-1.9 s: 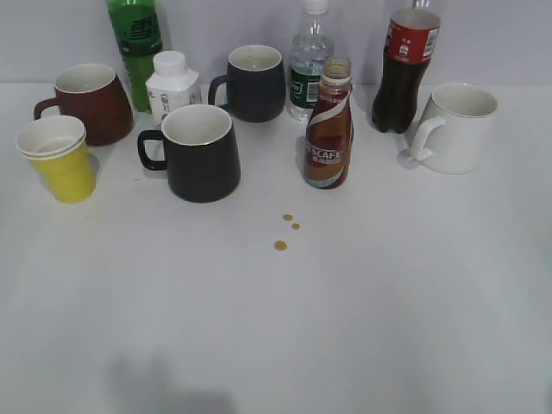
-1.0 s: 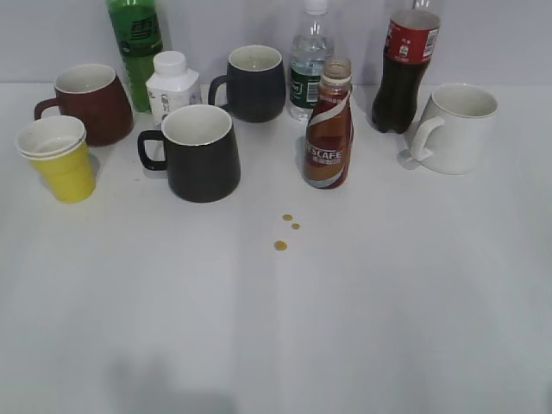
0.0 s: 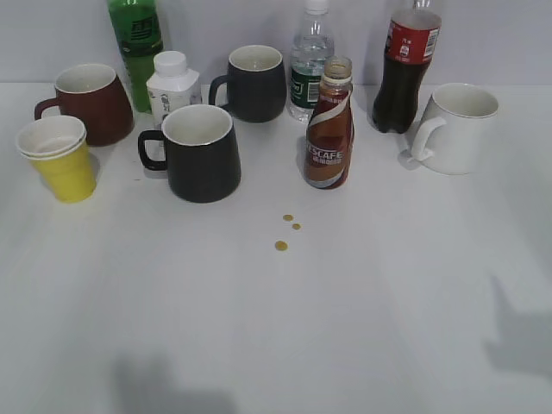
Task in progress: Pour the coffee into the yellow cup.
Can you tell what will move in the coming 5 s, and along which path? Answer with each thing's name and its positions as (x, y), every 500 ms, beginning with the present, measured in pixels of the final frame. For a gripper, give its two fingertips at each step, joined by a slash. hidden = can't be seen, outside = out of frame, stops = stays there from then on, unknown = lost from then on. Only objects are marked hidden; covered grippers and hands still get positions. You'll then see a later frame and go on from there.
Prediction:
yellow paper cup: (60, 159) (60, 159) (60, 159) (60, 159) (60, 159) (68, 149) (72, 147) (91, 165) (109, 183) (151, 202) (201, 195)
brown Nescafe coffee bottle: (329, 128) (329, 128) (329, 128) (329, 128) (329, 128) (329, 128) (329, 128) (328, 127) (327, 127) (326, 124) (316, 106)
robot's left gripper: outside outside outside outside/(26, 181) (17, 167)/(72, 176) (48, 152)/(98, 159) (68, 139)/(108, 145) (57, 156)/(90, 161) (113, 166)/(139, 182) (171, 189)/(192, 211) (222, 184)/(243, 207)
robot's right gripper: outside outside (451, 118)/(509, 107) (418, 120)/(473, 108) (403, 104)/(456, 95) (396, 86)/(449, 75) (380, 106)/(430, 94) (339, 142)/(384, 123) (304, 140)/(343, 124) (295, 145)/(325, 133) (286, 140)/(311, 112)

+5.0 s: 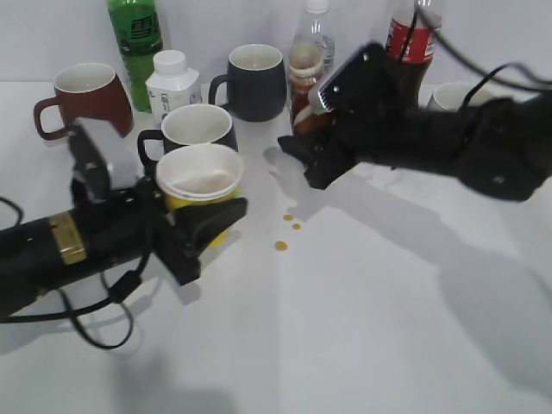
yellow paper cup: (201, 195) (272, 184) (269, 191) (267, 197) (269, 198) (272, 205) (273, 209) stops
brown Nescafe coffee bottle: (316, 106) (331, 95) (333, 99) (335, 104) (333, 108) (331, 110) (329, 110) (328, 110) (325, 109) (324, 108) (323, 105)
robot's left gripper: (222, 184)/(243, 207) (288, 173)/(309, 200) (290, 169)/(311, 195) (283, 185)/(304, 211) (285, 187)/(305, 213) (288, 193)/(308, 221) (291, 198)/(310, 228) stops
robot's right gripper: (286, 140)/(311, 112) (309, 123)/(322, 79) (314, 126)/(318, 80) (317, 127)/(315, 80) (319, 127)/(314, 81) (321, 126)/(312, 82) (322, 125)/(311, 82) (322, 124)/(310, 81) (321, 119)/(307, 76) (320, 117)/(306, 75) (319, 110)/(306, 67)

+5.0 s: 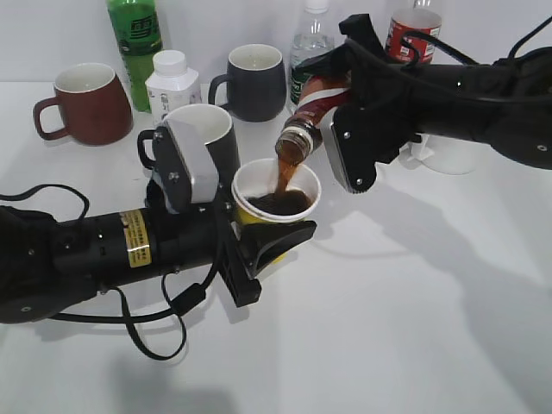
yellow paper cup: (273, 212) (267, 195) (203, 166) (103, 136) (61, 135) (70, 148) (82, 158) stops
brown Nescafe coffee bottle: (323, 106) (323, 96) (318, 72) (327, 65) (329, 79) (329, 83) (329, 84) (320, 122) (317, 128) stops
robot's left gripper: (292, 200)/(310, 229) (286, 183)/(306, 210) (235, 156)/(258, 178) (112, 121)/(140, 133) (61, 125)/(91, 133) (91, 152)/(118, 158) (87, 163)/(125, 172) (71, 179)/(112, 188) (48, 178)/(89, 180) outside/(40, 182) outside
robot's right gripper: (319, 110)/(306, 68) (311, 113)/(308, 66) (296, 107)/(316, 64) (296, 91)/(328, 67) (296, 110)/(328, 90) (297, 109)/(329, 89) (298, 109)/(329, 90) (287, 144)/(317, 129) (283, 157)/(321, 137) (313, 187)/(353, 167) (413, 201)/(458, 191)

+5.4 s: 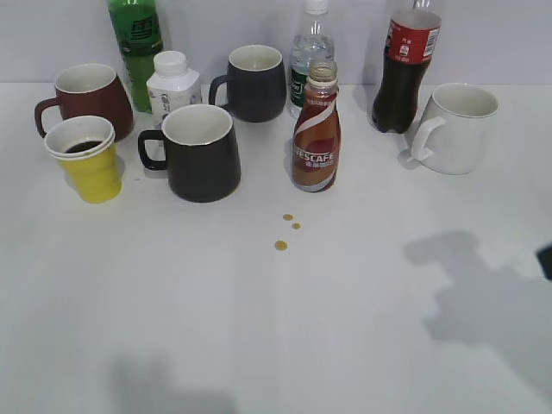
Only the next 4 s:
robot's right gripper: (542, 259)/outside outside stops

